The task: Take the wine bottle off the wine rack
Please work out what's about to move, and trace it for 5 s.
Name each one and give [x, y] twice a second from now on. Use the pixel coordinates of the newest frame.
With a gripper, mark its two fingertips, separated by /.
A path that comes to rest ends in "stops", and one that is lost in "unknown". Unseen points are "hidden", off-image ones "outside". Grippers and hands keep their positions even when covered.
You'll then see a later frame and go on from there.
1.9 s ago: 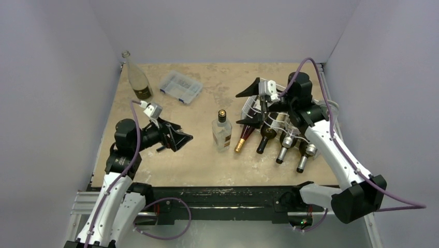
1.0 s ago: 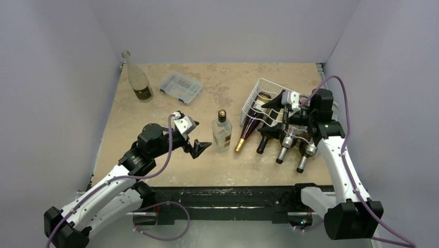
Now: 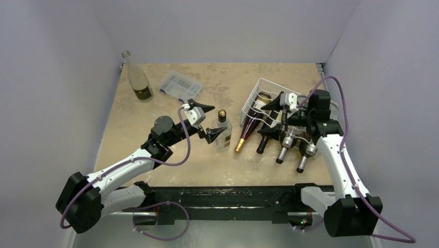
square clear bottle with black and gold cap: [222, 133] [222, 133] [222, 133] [222, 133] [222, 133] [223, 133] [221, 133] [214, 131] [197, 124] [177, 117] [158, 111]
robot's left gripper: [216, 109]/[226, 127] [220, 110]/[229, 126] [225, 111]/[232, 123] [228, 113]/[232, 120] [228, 113]/[232, 119] [229, 114]/[232, 119] [227, 113]/[230, 118] [217, 110]/[221, 114] [196, 101]/[201, 104] [170, 94]/[176, 95] [145, 89]/[151, 89]

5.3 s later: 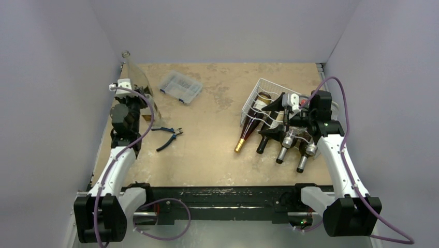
square clear bottle with black and gold cap: [147, 107] [140, 106] [137, 103] stops
robot's left gripper: [135, 87]/[141, 87] [128, 84]/[133, 83] [119, 78]/[124, 76] [119, 72]/[124, 71] [121, 74]/[126, 73] [108, 67]/[126, 64] [101, 68]/[123, 62] [111, 80]/[130, 70] [134, 94]/[147, 85] [163, 111]/[173, 104] [178, 125]/[190, 122]

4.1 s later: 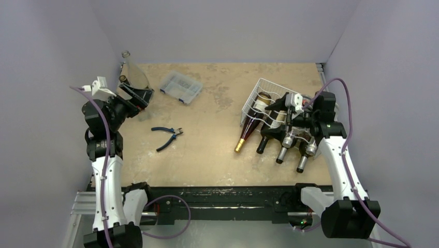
robot's left gripper: [140, 99]/[152, 90] [170, 115]/[180, 109] [177, 126]/[190, 124] [170, 128]/[185, 129] [172, 130]/[186, 131] [174, 131]/[188, 131] [173, 131]/[187, 132] [175, 128]/[188, 131] stops
robot's right gripper: [261, 130]/[265, 109] [262, 133]/[266, 111] [267, 132]/[271, 110] [274, 127]/[283, 106] [281, 125]/[294, 108] [286, 124]/[300, 107] [297, 123]/[306, 102] [297, 136]/[296, 113] [293, 144]/[287, 126] [291, 143]/[285, 127] [288, 140]/[282, 124]

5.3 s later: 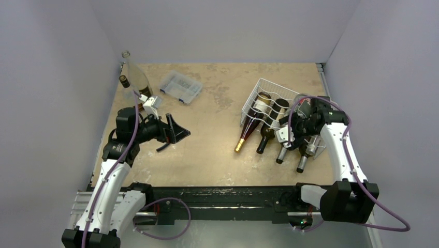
round clear bottle with white cap: [296, 113] [295, 112] [294, 112] [293, 111] [292, 111] [292, 110] [292, 109] [292, 108] [291, 106] [286, 106] [279, 109]
robot's right gripper: [285, 139]/[280, 123] [281, 136]/[277, 121] [279, 134]/[275, 121] [277, 131]/[275, 122] [275, 127]/[273, 119] [274, 117]/[273, 110] [274, 111]/[274, 104] [276, 106]/[277, 98] [278, 100]/[279, 92] [277, 96]/[279, 89] [276, 94]/[278, 87]

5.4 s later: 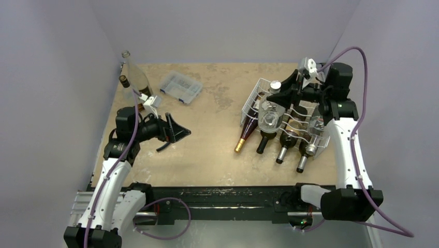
round clear bottle with white cap: [271, 112] [255, 127] [237, 136] [222, 136] [220, 141] [220, 143] stops
robot's left gripper: [179, 129]/[190, 132] [190, 134]/[200, 137] [194, 137]/[206, 140] [187, 138]/[201, 140] [185, 136]/[199, 137] [186, 135]/[200, 137] [188, 137]/[201, 141] [194, 136]/[206, 145] [200, 131]/[211, 147] [209, 126]/[218, 145] [213, 122]/[222, 141]
robot's right gripper: [267, 97]/[269, 90] [251, 117]/[251, 110] [229, 125]/[229, 118] [215, 124]/[215, 117] [213, 132]/[213, 126] [214, 133]/[214, 127] [214, 137]/[214, 126] [227, 142]/[222, 119] [242, 140]/[238, 117] [253, 146]/[251, 122] [259, 140]/[261, 117]

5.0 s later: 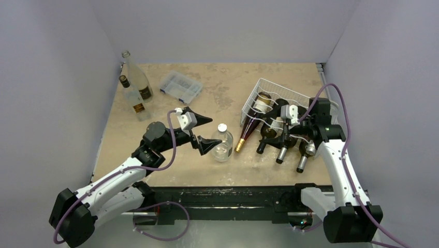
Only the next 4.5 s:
round clear bottle with white cap: [222, 145] [222, 145] [222, 145] [222, 145] [222, 145] [222, 145] [222, 145] [222, 144] [220, 143] [209, 141]
robot's left gripper: [213, 121]/[222, 141] [219, 124]/[227, 143] [222, 125]/[231, 143] [218, 124]/[229, 142] [218, 123]/[228, 141] [220, 121]/[229, 136] [223, 122]/[230, 133] [224, 125]/[229, 134] [226, 127]/[229, 133] [212, 123]/[216, 127]

